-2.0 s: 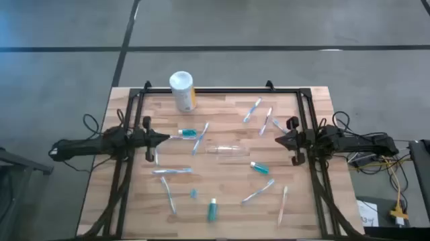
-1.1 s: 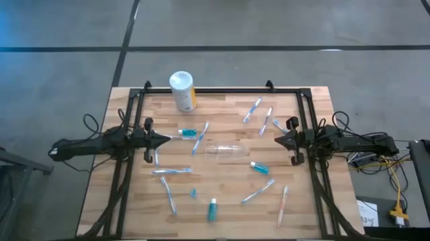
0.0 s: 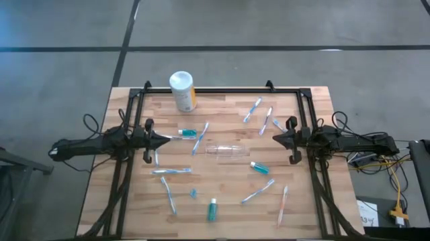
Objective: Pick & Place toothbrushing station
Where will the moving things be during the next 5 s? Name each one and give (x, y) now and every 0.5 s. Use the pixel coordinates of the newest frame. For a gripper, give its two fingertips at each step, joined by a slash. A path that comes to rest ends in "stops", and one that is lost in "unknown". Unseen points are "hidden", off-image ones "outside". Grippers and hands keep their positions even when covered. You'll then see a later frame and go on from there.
robot's left gripper: (171, 141)/(171, 141) (171, 139)/(171, 140) (176, 139)/(176, 139) (180, 148)/(180, 149) (185, 168)/(191, 176) (186, 184)/(197, 194) (190, 187)/(200, 197) (189, 188)/(199, 198) (189, 187)/(198, 197) (195, 192)/(198, 195) (198, 186)/(200, 189)

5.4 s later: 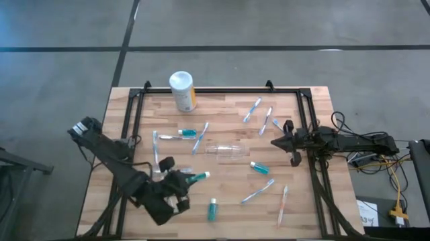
small teal mouthwash bottle: (198, 177) (197, 179) (200, 176) (202, 170) (203, 167) (203, 166) (203, 165) (207, 167) (220, 161) stops
robot's left gripper: (195, 176)/(197, 180) (193, 178)/(193, 183) (195, 174)/(195, 179) (197, 169)/(197, 173) (197, 165)/(198, 169) (197, 164)/(198, 169) (197, 165)/(198, 169) (197, 164)/(198, 172) (191, 157)/(194, 170) (209, 155)/(211, 169) (218, 151)/(219, 164)
robot's right gripper: (271, 142)/(271, 142) (272, 150)/(272, 150) (252, 157)/(250, 154) (228, 170)/(224, 158) (217, 172)/(213, 160) (210, 173)/(207, 161) (210, 169)/(208, 164) (212, 168)/(211, 165) (228, 160)/(228, 156) stops

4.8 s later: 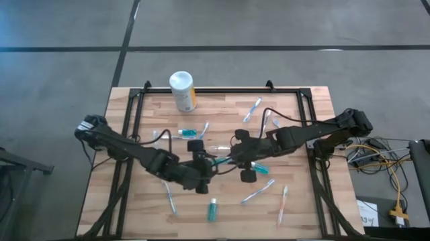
small teal mouthwash bottle: (223, 160) (222, 159) (219, 159) (216, 159) stops
robot's left gripper: (217, 156)/(218, 169) (219, 152)/(220, 161) (219, 156)/(219, 158) (217, 156)/(217, 159) (213, 158)/(213, 161) stops
robot's right gripper: (228, 162)/(228, 158) (228, 163)/(228, 158) (228, 163)/(227, 158) (243, 167)/(240, 153) (251, 163)/(248, 148) (232, 162)/(231, 146) (222, 168)/(219, 153) (221, 164)/(219, 151) (219, 164)/(218, 153) (218, 162)/(217, 156) (219, 162)/(218, 158)

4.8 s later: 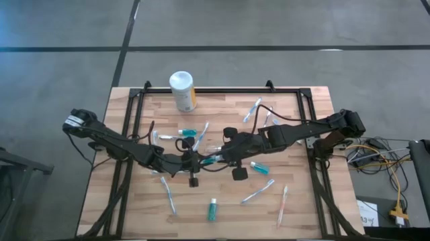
small teal mouthwash bottle: (213, 159) (218, 156) (226, 151) (226, 149) hidden hidden hidden hidden (220, 146) stops
robot's left gripper: (212, 158)/(213, 160) (211, 153)/(213, 165) (204, 171)/(204, 181) (198, 182)/(198, 183) (197, 185)/(197, 186) (196, 187)/(196, 188) (196, 187)/(196, 188) (196, 187)/(196, 188) (196, 188)/(196, 189) (196, 188)/(196, 189) (196, 181)/(196, 182)
robot's right gripper: (218, 163)/(217, 159) (225, 162)/(224, 158) (232, 151)/(232, 147) (227, 148)/(227, 145) (223, 147)/(223, 144) (221, 148)/(221, 145) (221, 151)/(221, 142) (221, 150)/(220, 141) (221, 149)/(220, 140) (237, 143)/(235, 133) (261, 161)/(261, 160)

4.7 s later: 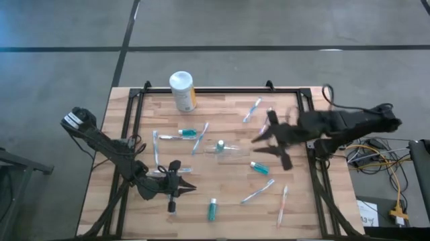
small teal mouthwash bottle: (187, 133) (187, 133) (187, 133) (187, 133) (187, 133) (187, 133) (187, 133) (187, 134) hidden (199, 150) (208, 166)
robot's left gripper: (196, 188)/(196, 189) (197, 162)/(197, 162) (182, 136)/(184, 140) (179, 128)/(182, 137) (180, 125)/(182, 134) (181, 126)/(181, 135) (181, 131)/(181, 134) (178, 124)/(179, 128) (184, 126)/(185, 129) (194, 150)/(195, 154) (201, 163)/(202, 167)
robot's right gripper: (253, 152)/(251, 145) (262, 163)/(262, 163) (263, 165)/(263, 165) (263, 165)/(263, 165) (263, 164)/(262, 164) (263, 164)/(263, 164) (263, 165)/(263, 164) (263, 165)/(263, 164) (263, 164)/(263, 164) (256, 171)/(254, 165) (240, 181)/(237, 171)

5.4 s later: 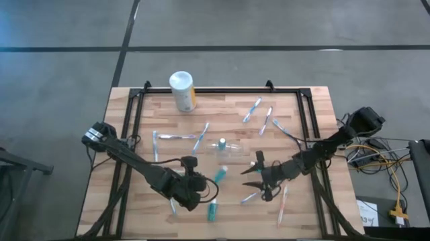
small teal mouthwash bottle: (220, 174) (224, 185) (224, 184) hidden hidden hidden hidden hidden (215, 194) (208, 182) (206, 177)
robot's left gripper: (203, 178)/(203, 178) (203, 179)/(203, 180) (209, 194)/(208, 198) (226, 183)/(220, 187) (223, 180)/(216, 182) (225, 182)/(218, 184) (222, 185)/(220, 186) (219, 187)/(218, 188) (209, 189)/(208, 191) (203, 180)/(203, 182) (201, 178)/(201, 179)
robot's right gripper: (242, 183)/(241, 174) (243, 181)/(242, 173) (244, 180)/(243, 173) (251, 181)/(249, 174) (253, 183)/(251, 177) (253, 183)/(251, 177) (253, 182)/(252, 177) (252, 183)/(251, 177) (252, 183)/(250, 177) (248, 181)/(247, 173) (229, 181)/(226, 168)

